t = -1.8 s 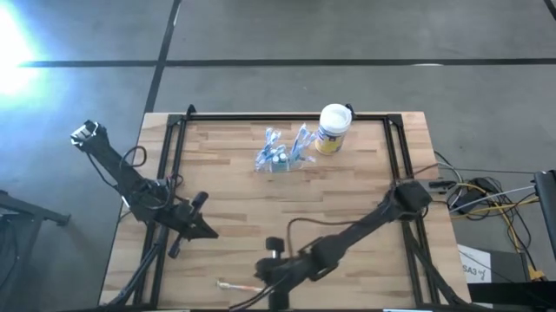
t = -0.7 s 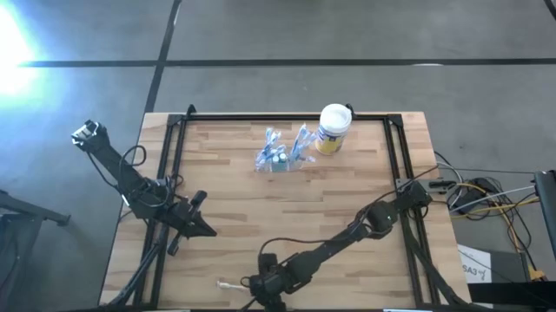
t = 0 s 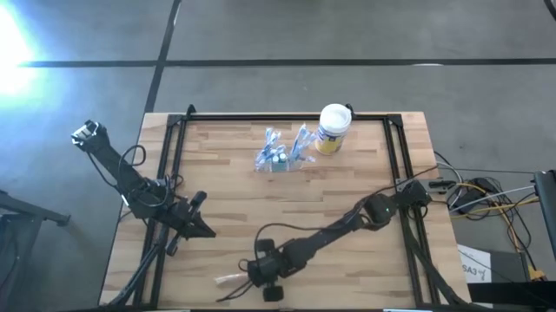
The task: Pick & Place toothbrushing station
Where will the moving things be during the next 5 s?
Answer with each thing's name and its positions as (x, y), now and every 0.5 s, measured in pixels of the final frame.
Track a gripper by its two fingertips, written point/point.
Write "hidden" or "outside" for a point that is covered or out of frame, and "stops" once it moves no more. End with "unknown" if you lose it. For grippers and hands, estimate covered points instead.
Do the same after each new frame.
plastic-wrapped toothbrush: (239, 277) (230, 271) (259, 218) (304, 194) (324, 188) (322, 180) (303, 184) (290, 185) (288, 185) (288, 183) (275, 179)
robot's left gripper: (214, 235)/(213, 236) (210, 232)/(210, 233) (209, 228)/(208, 229) (221, 196)/(221, 196) (236, 171)/(236, 171) (252, 175)/(252, 176) (266, 167)/(265, 178) (281, 168)/(279, 184) (293, 174)/(291, 190) (294, 180)/(294, 183) (288, 181)/(288, 183)
robot's right gripper: (258, 273)/(258, 271) (253, 264)/(253, 263) (277, 216)/(277, 215) (311, 191)/(311, 190) (334, 187)/(334, 186) (327, 186)/(327, 185) (310, 190)/(310, 189) (295, 191)/(295, 190) (295, 188)/(295, 187) (296, 188)/(296, 187) (301, 186)/(301, 179)

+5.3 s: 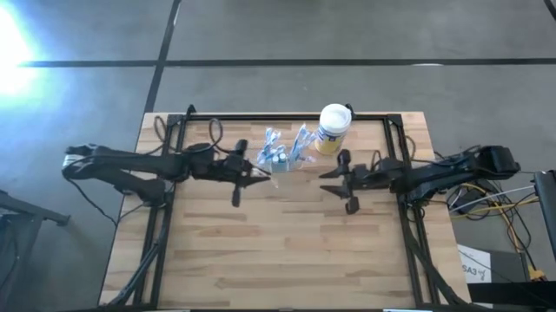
plastic-wrapped toothbrush: (264, 177) (232, 176) (222, 179) (231, 169) (240, 159) (249, 148) (262, 153) (264, 156) stops
robot's left gripper: (271, 175)/(271, 176) (237, 172)/(237, 174) (225, 176)/(225, 178) (222, 176)/(222, 178) (221, 161)/(221, 163) (254, 143)/(254, 144) (267, 146)/(267, 147) (269, 151)/(269, 152) (268, 151)/(269, 155) (264, 146)/(267, 154) (245, 155)/(244, 165)
robot's right gripper: (319, 186)/(317, 177) (342, 175)/(342, 174) (349, 175)/(349, 175) stops

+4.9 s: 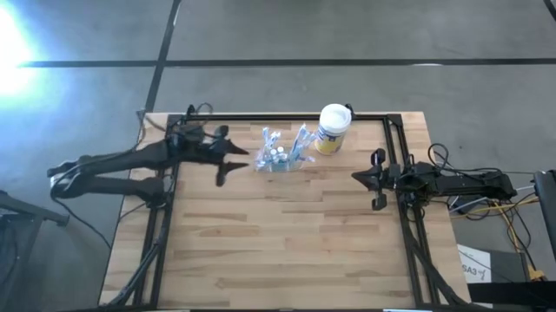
robot's left gripper: (250, 152)/(250, 162) (233, 170)/(233, 171) (230, 180)/(230, 180) stops
robot's right gripper: (352, 175)/(352, 175) (351, 173)/(351, 173) (350, 173)/(350, 173) (348, 172)/(348, 172) (348, 171)/(348, 171) (351, 167)/(351, 167) (360, 164)/(360, 164) (354, 168)/(354, 168) stops

